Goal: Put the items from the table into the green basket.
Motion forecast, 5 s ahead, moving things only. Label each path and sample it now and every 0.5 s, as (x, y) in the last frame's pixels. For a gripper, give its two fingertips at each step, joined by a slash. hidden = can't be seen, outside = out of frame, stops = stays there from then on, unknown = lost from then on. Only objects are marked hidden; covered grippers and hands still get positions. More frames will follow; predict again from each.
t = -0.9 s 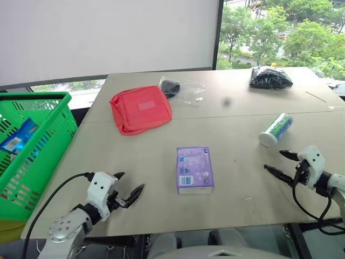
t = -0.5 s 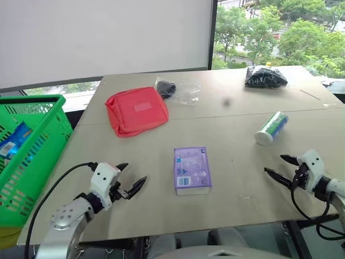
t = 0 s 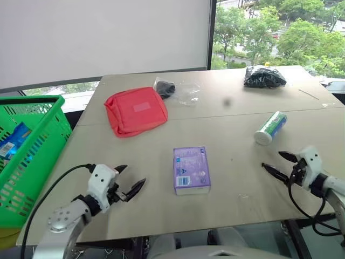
green cylindrical can: (271, 128) (271, 128) (275, 128) (273, 122) (263, 104) (206, 91) (178, 97) (133, 60) hidden hidden (8, 119)
purple tissue pack: (192, 170) (192, 170) (193, 170) (194, 170) (194, 170) (194, 170) (194, 171) (192, 171) (200, 171) (203, 171) (200, 171)
left gripper: (127, 165)/(146, 179) (135, 142)/(151, 161) (144, 139)/(159, 162) (149, 133)/(165, 154) (153, 117)/(173, 129) (172, 101)/(187, 98) (173, 95)/(191, 91) (127, 58)/(146, 52) outside outside (5, 109)/(17, 104)
right gripper: (278, 152)/(262, 164) (272, 126)/(251, 128) (283, 126)/(261, 128) (282, 122)/(263, 123) (269, 109)/(253, 110) (212, 98)/(200, 105) (196, 110)/(184, 122) (198, 104)/(186, 122) (201, 98)/(193, 121) (196, 93)/(189, 118) (200, 90)/(192, 116)

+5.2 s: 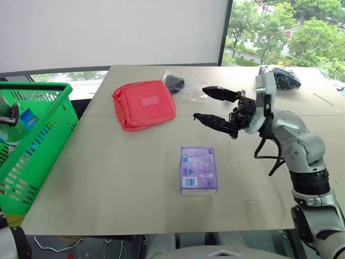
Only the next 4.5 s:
purple tissue pack: (198, 170) (198, 170) (197, 170) (197, 170) (193, 166) (147, 134) (61, 97) (8, 109) (13, 153) (5, 165)
left gripper: (5, 109)/(17, 104) (54, 122)/(67, 118) (120, 141)/(134, 140) (176, 160)/(190, 158) (182, 165)/(190, 157) (142, 142)/(141, 127) (66, 115)/(54, 94) (12, 115)/(0, 98) (3, 110)/(0, 94) (130, 147)/(150, 155)
right gripper: (202, 89)/(194, 115) (214, 107)/(207, 133) (229, 130)/(224, 156) (242, 149)/(238, 175) (241, 146)/(238, 174) (231, 127)/(227, 154) (218, 99)/(212, 127) (215, 89)/(208, 116) (215, 89)/(208, 116) (241, 134)/(230, 152)

